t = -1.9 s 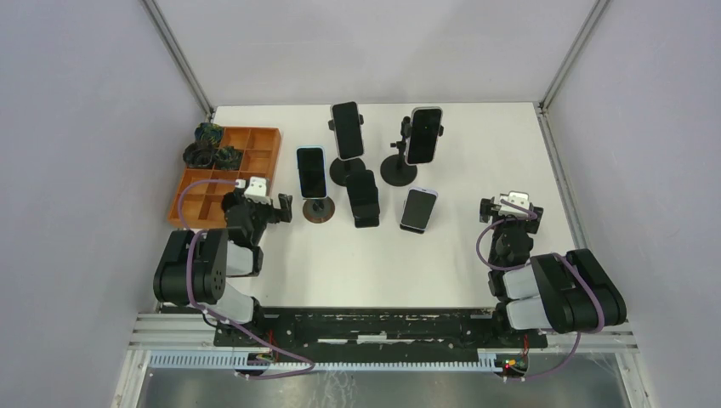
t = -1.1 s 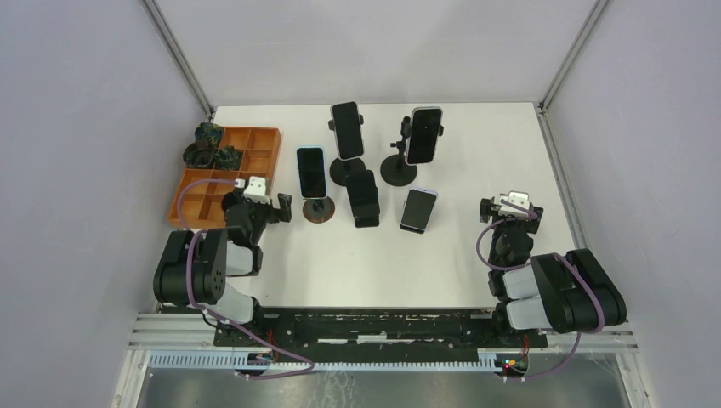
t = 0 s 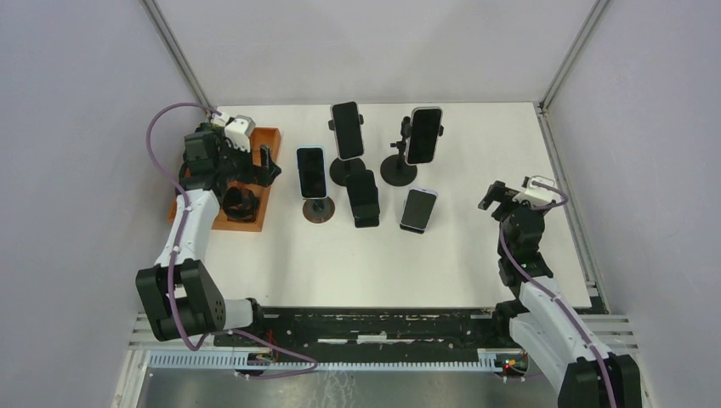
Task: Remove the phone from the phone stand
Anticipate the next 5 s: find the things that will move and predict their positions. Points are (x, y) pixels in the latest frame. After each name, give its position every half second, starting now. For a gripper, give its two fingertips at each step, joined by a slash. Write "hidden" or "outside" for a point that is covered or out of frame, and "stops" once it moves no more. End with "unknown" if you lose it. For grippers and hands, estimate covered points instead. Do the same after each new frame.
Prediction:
phone in light blue case: (311, 172) (311, 172) (311, 172) (311, 172) (311, 177) (310, 193) (320, 210) (323, 213) (340, 213) (337, 207) (331, 201)
grey stand with round wooden base: (315, 194) (315, 194) (315, 194) (315, 194) (313, 198) (311, 216) (320, 230) (323, 237) (337, 242) (328, 237) (318, 232)
robot's left gripper: (254, 162)/(280, 170) (283, 180)/(299, 189) (299, 179)/(310, 186) (308, 182)/(312, 188) (311, 190)/(312, 191) (308, 209)/(308, 211) (316, 224)/(316, 227) (317, 229)/(317, 232) (318, 208)/(317, 237) stops
robot's right gripper: (492, 186)/(526, 197) (450, 203)/(479, 203) (431, 206)/(457, 198) (412, 216)/(431, 201) (392, 228)/(406, 212) (353, 225)/(365, 207) (327, 224)/(334, 209) (324, 221)/(324, 219) (347, 218)/(347, 216) (351, 210)/(350, 208) (331, 210)/(330, 207)

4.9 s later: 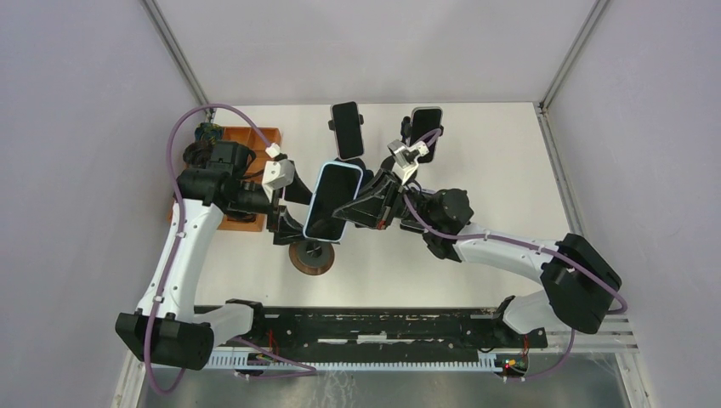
phone in light blue case: (332, 202) (326, 198) (330, 194) (336, 199) (340, 199) (347, 198) (356, 193) (367, 195) (340, 232) (316, 266) (322, 267)
grey stand with round wooden base: (319, 232) (314, 229) (314, 225) (315, 229) (316, 228) (317, 226) (314, 217) (297, 194) (292, 189) (290, 183) (294, 192)
robot's left gripper: (321, 205)/(319, 236) (323, 218)/(320, 236) (320, 229)/(320, 229) (318, 233)/(318, 233) (320, 233)/(320, 233) (322, 230)/(322, 230) (322, 224)/(322, 224) (294, 200)/(294, 200) (293, 195)/(293, 195) (290, 190)/(290, 190) (295, 200)/(295, 200)
robot's right gripper: (332, 210)/(331, 208) (325, 206)/(325, 204) (329, 203)/(328, 201) (330, 201)/(330, 196) (338, 195)/(338, 192) (344, 194)/(344, 191) (350, 189)/(351, 187) (370, 184)/(370, 182) (331, 236)/(333, 235) (311, 264)/(315, 263) (314, 254)/(338, 247)

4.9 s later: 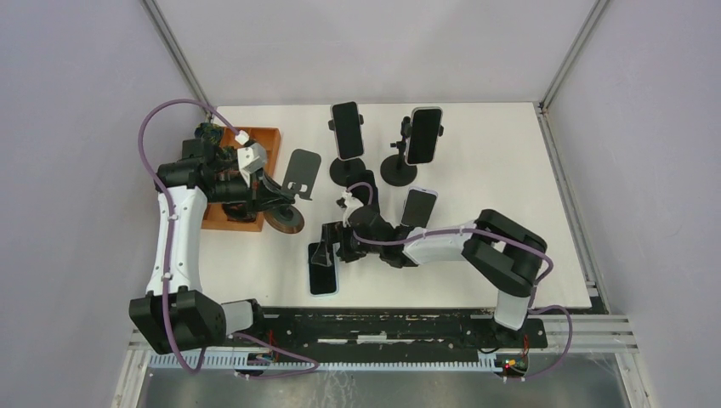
grey stand with round wooden base: (294, 192) (295, 195) (302, 206) (313, 216) (325, 226) (327, 235) (321, 224) (310, 204) (306, 188) stops
robot's left gripper: (295, 198)/(295, 198) (297, 202)/(297, 202) (306, 216)/(306, 216) (311, 211)/(310, 229) (309, 201)/(309, 231) (317, 208)/(316, 219) (315, 209)/(315, 209) (306, 189)/(306, 189) (305, 171)/(305, 171) (298, 156)/(298, 178) (283, 151)/(291, 172)
robot's right gripper: (314, 258)/(337, 252) (320, 226)/(338, 214) (322, 203)/(329, 189) (316, 196)/(316, 196) (326, 207)/(326, 207) (319, 221)/(319, 221) (324, 229)/(331, 207) (360, 223)/(376, 200) (365, 220)/(386, 202) (367, 224)/(390, 210) (356, 200)/(383, 189)

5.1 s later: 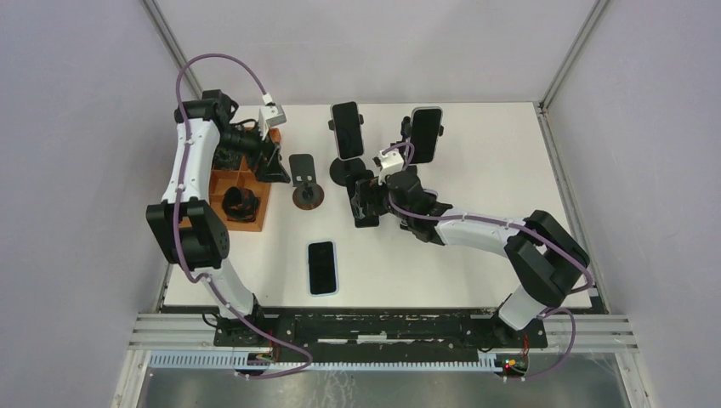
black phone: (362, 193) (362, 193) (361, 193) (359, 195) (358, 206) (354, 221) (350, 225) (344, 229) (335, 225) (330, 222) (338, 228)
black folding phone stand: (365, 210) (365, 210) (364, 210) (361, 211) (357, 222) (347, 239) (338, 244) (329, 251) (318, 249) (311, 246) (311, 246)
robot's left gripper: (283, 160)/(291, 180) (275, 149)/(287, 171) (266, 142)/(285, 167) (283, 182)/(295, 204) (309, 213)/(314, 236) (311, 213)/(314, 236) (317, 215)/(317, 239) (322, 220)/(319, 246) (323, 225)/(320, 243) (321, 231)/(320, 235) (320, 232)/(320, 235)
robot's right gripper: (355, 199)/(382, 189) (355, 200)/(380, 188) (356, 199)/(372, 189) (357, 196)/(364, 192) (357, 209)/(363, 205) (350, 231)/(353, 226) (348, 228)/(349, 223) (341, 236)/(340, 231) (328, 236)/(326, 231) (327, 229)/(325, 225) (337, 224)/(335, 219)

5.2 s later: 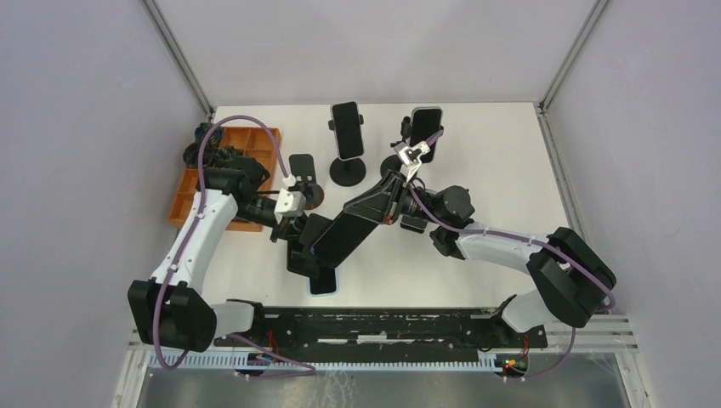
black phone: (344, 236) (353, 237) (365, 257) (358, 267) stops
black folding phone stand: (309, 246) (311, 242) (302, 225) (302, 225) (303, 226) (303, 227) (305, 227) (307, 229) (328, 219) (346, 210) (351, 208)
robot's left gripper: (320, 234)/(319, 237) (319, 231)/(318, 234) (309, 213)/(308, 217) (308, 214)/(308, 217) (309, 215)/(308, 218) (310, 214)/(310, 218) (314, 215)/(314, 218) (317, 213)/(316, 219) (312, 198)/(309, 233) (299, 182)/(302, 217) (299, 183)/(302, 217)
robot's right gripper: (344, 207)/(344, 205) (350, 207)/(350, 206) (355, 229)/(357, 228) (345, 248)/(347, 247) (341, 241)/(355, 234) (342, 206)/(360, 190) (324, 231)/(325, 214) (313, 225)/(312, 223) (336, 213)/(336, 213) (347, 211)/(347, 211) (350, 200)/(351, 198)

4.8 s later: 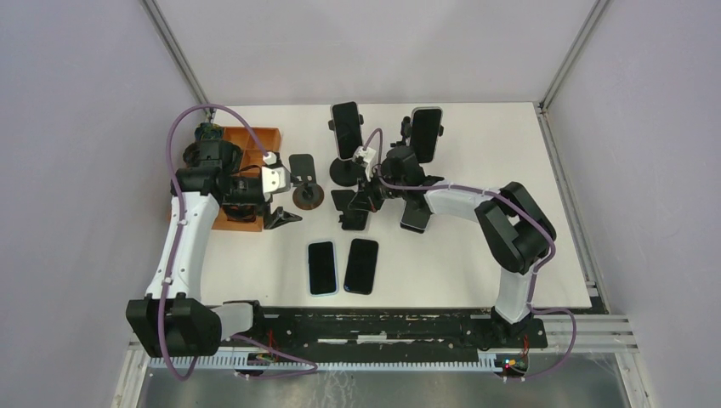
phone in lavender case: (418, 208) (418, 208) (418, 208) (418, 208) (418, 208) (414, 207) (411, 204) (409, 205) (401, 235) (387, 251) (381, 250)
small black phone stand: (415, 218) (415, 218) (415, 218) (415, 218) (415, 218) (410, 216) (406, 216) (400, 220) (387, 248) (367, 266) (359, 266)
robot's left gripper: (299, 182)/(302, 217) (300, 183)/(303, 217) (300, 181)/(303, 216) (282, 144)/(295, 178) (260, 141)/(283, 169) (266, 154)/(289, 175) (268, 158)/(290, 179) (302, 182)/(314, 207) (343, 197)/(344, 229) (351, 213)/(348, 247) (359, 220)/(355, 249)
robot's right gripper: (350, 204)/(350, 204) (352, 204)/(358, 193) (351, 209)/(366, 183) (411, 216)/(436, 203) (415, 223)/(433, 218) (409, 218)/(420, 213) (409, 212)/(412, 210) (407, 217)/(409, 215) (398, 250)/(398, 246) (385, 265)/(383, 261) (374, 262)/(371, 257)

